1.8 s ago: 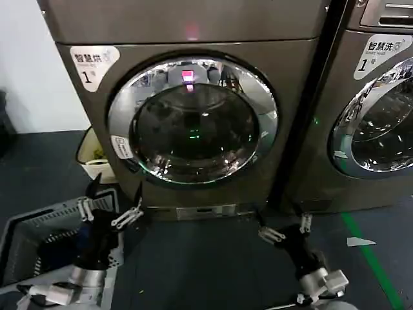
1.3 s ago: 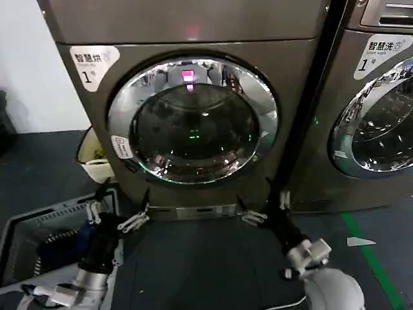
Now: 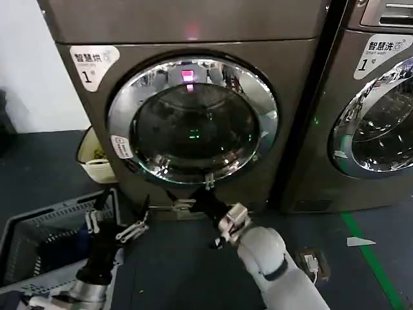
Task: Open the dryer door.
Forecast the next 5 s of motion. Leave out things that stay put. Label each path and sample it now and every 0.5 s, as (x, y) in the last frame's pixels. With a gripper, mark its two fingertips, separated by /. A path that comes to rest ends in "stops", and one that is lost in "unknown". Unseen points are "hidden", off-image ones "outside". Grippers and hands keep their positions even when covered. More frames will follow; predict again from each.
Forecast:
left gripper: (109, 186)/(148, 195) (105, 187)/(145, 196) (102, 187)/(142, 196) (98, 188)/(138, 197) (98, 188)/(138, 197) (97, 187)/(138, 197) (97, 187)/(137, 197) (97, 187)/(137, 196) (96, 187)/(136, 196) (90, 188)/(131, 196) (74, 189)/(114, 193)
right gripper: (166, 190)/(197, 165) (155, 188)/(183, 161) (143, 185)/(169, 157) (132, 183)/(155, 153) (126, 180)/(151, 151) (120, 177)/(147, 150) (117, 176)/(144, 148) (114, 174)/(141, 146) (110, 172)/(137, 144) (101, 177)/(131, 146) (101, 188)/(130, 151)

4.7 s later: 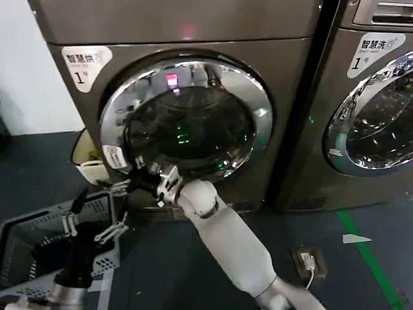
round chrome and glass dryer door: (187, 123) (189, 127) (189, 131) (189, 136) (190, 142) (188, 147) (184, 152) (184, 161) (194, 169) (200, 171) (203, 172)
left gripper: (87, 188)/(127, 196) (65, 190)/(105, 192) (36, 182)/(77, 184) (33, 171)/(72, 173) (38, 161)/(77, 164) (41, 153)/(79, 157) (41, 148)/(78, 153) (56, 147)/(92, 155) (84, 151)/(118, 162) (104, 155)/(136, 170) (119, 159)/(150, 177)
right gripper: (97, 181)/(128, 148) (103, 192)/(130, 153) (106, 203)/(132, 161) (112, 216)/(133, 170) (119, 230)/(135, 181) (123, 245)/(137, 193) (122, 258)/(136, 204) (130, 279)/(139, 222) (150, 293)/(156, 231) (178, 288)/(180, 231) (210, 272)/(207, 226)

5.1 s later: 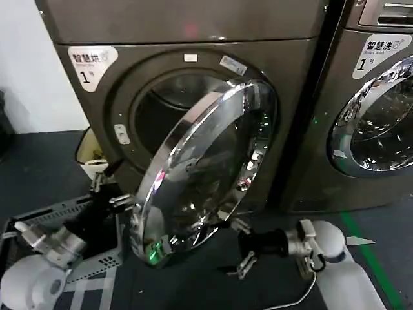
round chrome and glass dryer door: (204, 172) (207, 174) (220, 184) (233, 193) (254, 201) (294, 204) (326, 202) (339, 197) (348, 191) (355, 183) (357, 173)
left gripper: (123, 160)/(153, 179) (140, 165)/(168, 191) (158, 176)/(185, 208) (178, 189)/(205, 221) (210, 195)/(229, 229) (241, 201)/(260, 236) (272, 206)/(293, 248) (288, 200)/(310, 240) (300, 190)/(323, 227) (313, 183)/(335, 218) (327, 180)/(348, 215)
right gripper: (216, 269)/(212, 225) (249, 241)/(259, 206) (302, 208)/(321, 184) (350, 183)/(383, 178) outside outside outside outside outside outside outside

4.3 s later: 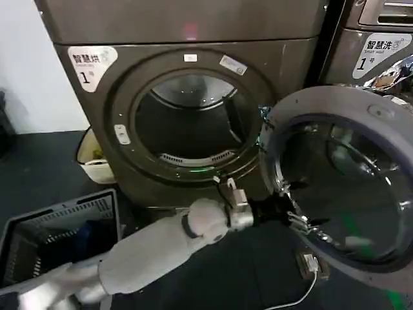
round chrome and glass dryer door: (354, 187) (356, 177) (359, 167) (358, 160) (358, 153) (357, 150) (357, 152) (357, 155) stops
left gripper: (308, 185)/(330, 219) (322, 181)/(343, 216) (336, 178)/(356, 213) (341, 174)/(361, 206) (346, 169)/(367, 200) (348, 167)/(370, 198) (347, 170)/(369, 202) (347, 172)/(367, 207) (300, 175)/(316, 212) (254, 177)/(264, 218) (208, 179)/(213, 222)

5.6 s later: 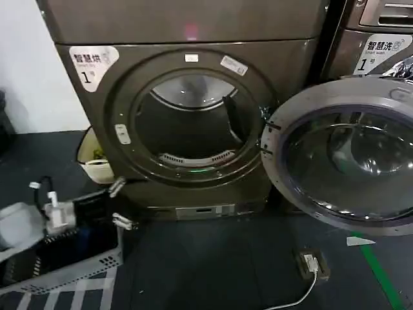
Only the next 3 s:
left gripper: (148, 180)/(154, 221) (98, 181)/(106, 219) (52, 199)/(57, 237) (23, 214)/(26, 251) outside outside outside

